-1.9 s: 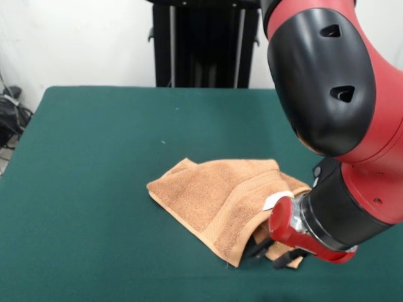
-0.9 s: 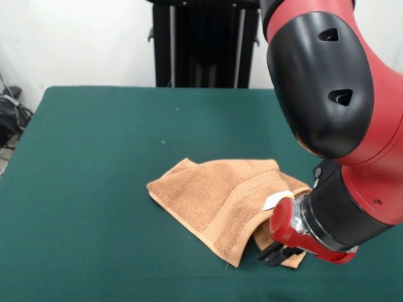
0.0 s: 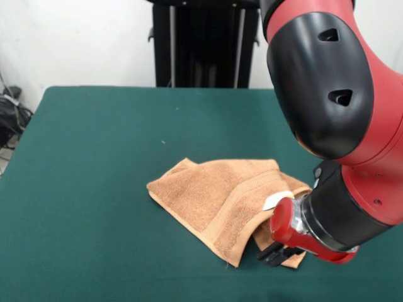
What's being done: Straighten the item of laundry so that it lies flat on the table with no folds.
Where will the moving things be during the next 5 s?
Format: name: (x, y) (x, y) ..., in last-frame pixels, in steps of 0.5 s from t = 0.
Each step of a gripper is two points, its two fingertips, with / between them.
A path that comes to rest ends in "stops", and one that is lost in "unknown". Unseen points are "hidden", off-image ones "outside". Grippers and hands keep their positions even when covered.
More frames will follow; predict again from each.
gripper: (270, 265)/(270, 265) (271, 265)/(271, 265) (271, 265)/(271, 265) (271, 265)/(271, 265) (271, 265)/(271, 265) (271, 265)/(271, 265) (271, 265)/(271, 265) (268, 262)/(268, 262) (270, 260)/(270, 260) (269, 257)/(269, 257) (267, 256)/(266, 255)

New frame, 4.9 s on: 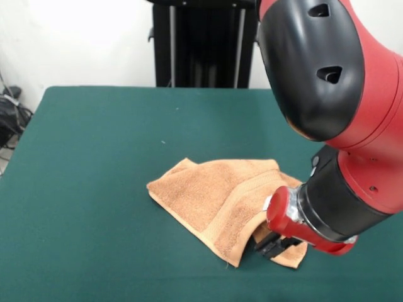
gripper: (267, 256)/(266, 255) (277, 258)/(252, 250) (277, 258)/(252, 250) (276, 259)/(251, 250) (275, 260)/(250, 251) (273, 262)/(249, 254) (271, 264)/(247, 256) (271, 259)/(247, 251) (272, 260)/(247, 251) (262, 260)/(237, 252) (260, 260)/(235, 252)

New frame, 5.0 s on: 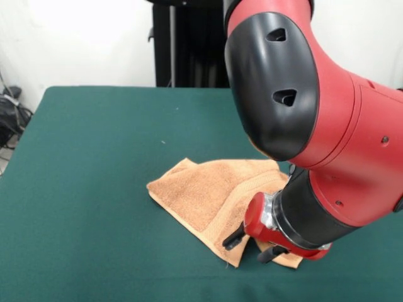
gripper: (260, 261)/(235, 252) (263, 260)/(237, 251) (262, 260)/(237, 251) (257, 255)/(232, 246) (250, 249)/(226, 240) (251, 248)/(226, 238) (264, 247)/(240, 238) (262, 244)/(238, 235) (260, 245)/(236, 236) stops

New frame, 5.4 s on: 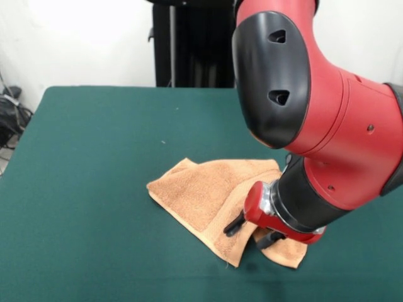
orange towel: (235, 204) (235, 204) (235, 204) (235, 204) (235, 205) (234, 205) (234, 205) (237, 202) (240, 195) (241, 189) (240, 183)
gripper: (259, 247)/(235, 239) (257, 248)/(233, 240) (253, 244)/(230, 236) (252, 244)/(230, 236) (250, 247)/(230, 240) (240, 247)/(240, 247) (240, 246)/(240, 246) (237, 228)/(237, 228) (228, 186)/(228, 186) (217, 161)/(217, 161) (207, 148)/(207, 148)

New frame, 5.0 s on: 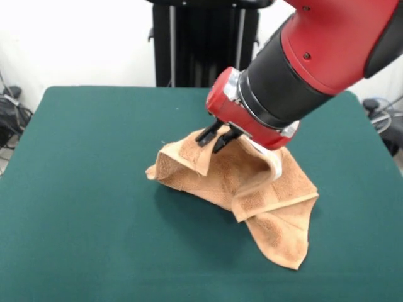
orange towel: (241, 184) (239, 174) (209, 155) (173, 152) (169, 153) (172, 155) (178, 166) (177, 178) (177, 188) (176, 194) (172, 194)
gripper: (209, 151)/(209, 151) (205, 130)/(205, 130) (195, 55)/(195, 55) (144, 44)/(144, 44) (139, 48)/(139, 48) (142, 49)/(142, 49) (146, 68)/(146, 68) (124, 97)/(124, 97) (112, 129)/(112, 129) (107, 143)/(107, 143) (102, 145)/(102, 145)

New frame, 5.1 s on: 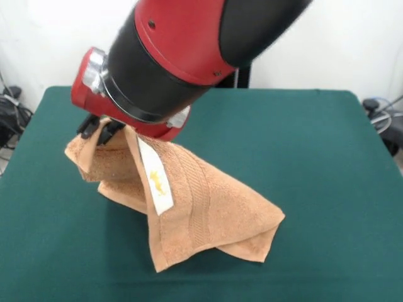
orange towel: (171, 193) (130, 196) (115, 187) (110, 161) (91, 139) (87, 134) (87, 136) (80, 135) (57, 114) (63, 51) (91, 6)
gripper: (103, 146)/(103, 146) (62, 136)/(62, 136) (15, 120)/(15, 120) (32, 88)/(32, 88) (40, 37)/(40, 37) (34, 33)/(34, 33) (36, 36)/(36, 36) (35, 39)/(35, 39) (6, 25)/(6, 25) outside outside

